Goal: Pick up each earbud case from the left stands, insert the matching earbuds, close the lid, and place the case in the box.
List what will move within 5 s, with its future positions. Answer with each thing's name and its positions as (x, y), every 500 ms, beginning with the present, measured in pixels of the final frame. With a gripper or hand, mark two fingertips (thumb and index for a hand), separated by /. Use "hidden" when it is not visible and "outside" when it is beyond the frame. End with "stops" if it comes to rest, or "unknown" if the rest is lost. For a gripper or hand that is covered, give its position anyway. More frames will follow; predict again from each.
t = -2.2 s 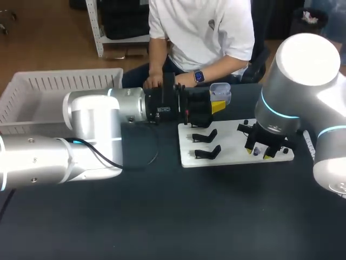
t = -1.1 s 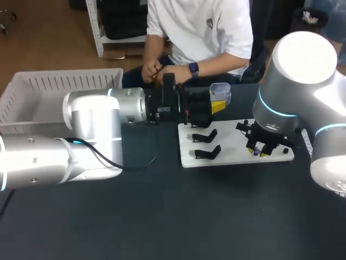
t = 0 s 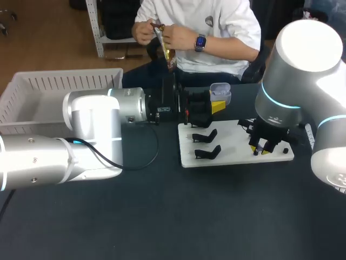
lavender earbud: (259, 148) (253, 143) (234, 126) (232, 123) (226, 112) (220, 101) (216, 92) (217, 93) stops
chocolate ice cream bar in wrapper: (165, 47) (161, 46) (165, 44) (162, 44) (171, 45) (181, 45) (188, 42) (187, 22) (184, 6) (179, 3) (175, 4)
hand on the left: (153, 22)/(154, 29) (162, 58)/(165, 66) (165, 55)/(169, 67) (165, 46)/(167, 57) (163, 30)/(165, 38) (161, 14)/(164, 20) (159, 5)/(163, 11) (156, 46)/(159, 56) (156, 89)/(152, 96) stops
hand on the right: (163, 27)/(162, 32) (164, 38)/(160, 44) (171, 36)/(152, 50) (168, 41)/(152, 48) (175, 43)/(162, 50) (183, 46)/(173, 52) (189, 45)/(181, 50) (188, 24)/(180, 30) (182, 3)/(174, 9) (176, 1)/(168, 5) (174, 1)/(167, 5)
robot's right gripper: (258, 150)/(264, 153) (251, 146)/(257, 146) (231, 127)/(237, 125) (229, 125)/(235, 122) (221, 97)/(226, 94) (212, 92)/(217, 89) (213, 92)/(218, 89) (214, 92)/(220, 90) stops

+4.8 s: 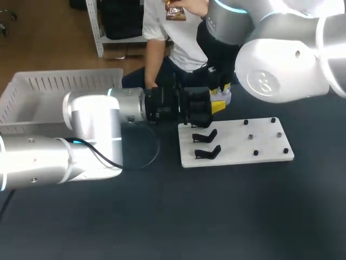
lavender earbud case: (221, 95) (221, 95) (221, 95) (221, 95) (221, 95) (221, 95) (221, 95) (221, 95) (221, 97) (221, 97) (192, 80)
chocolate ice cream bar in wrapper: (175, 3) (174, 4) (174, 5) (174, 5) (174, 5) (175, 6) (174, 6) (171, 17) (169, 67) (169, 89) hidden
hand on the right: (174, 1)/(167, 5) (173, 1)/(166, 5) (172, 1)/(164, 6) (171, 1)/(163, 6) (171, 1)/(163, 6) (172, 1)/(164, 6) (172, 1)/(164, 6) (172, 13)/(164, 18) (175, 68)/(170, 74) outside outside
robot's left gripper: (223, 98)/(224, 103) (223, 98)/(224, 103) (223, 98)/(224, 103) (224, 98)/(224, 104) (223, 98)/(224, 104) (223, 98)/(224, 103) (223, 98)/(224, 103) (223, 98)/(224, 103) (224, 98)/(224, 104) (223, 98)/(224, 103) (199, 81)/(201, 87)
robot's right gripper: (217, 92)/(222, 90) (216, 92)/(221, 89) (216, 93)/(222, 91) (216, 93)/(221, 91) (216, 93)/(221, 90) (215, 95)/(223, 90) (212, 77)/(224, 71) (220, 75)/(233, 72) (222, 85)/(235, 82) (228, 78)/(245, 77) (255, 85)/(293, 84)

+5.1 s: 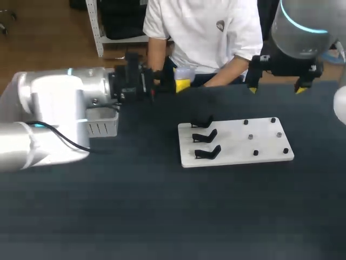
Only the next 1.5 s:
lavender earbud case: (184, 75) (120, 69) (85, 92) (91, 99)
chocolate ice cream bar in wrapper: hidden (170, 65) (177, 69) (181, 65)
hand on the right: outside (174, 69)/(166, 74) (182, 73)/(173, 77) (184, 68)/(175, 73)
robot's left gripper: (188, 75)/(189, 81) (122, 70)/(124, 75) (85, 93)/(88, 97) (89, 97)/(94, 102)
robot's right gripper: (258, 90)/(297, 90) (259, 103)/(298, 104) (259, 114)/(299, 114) (254, 113)/(294, 111)

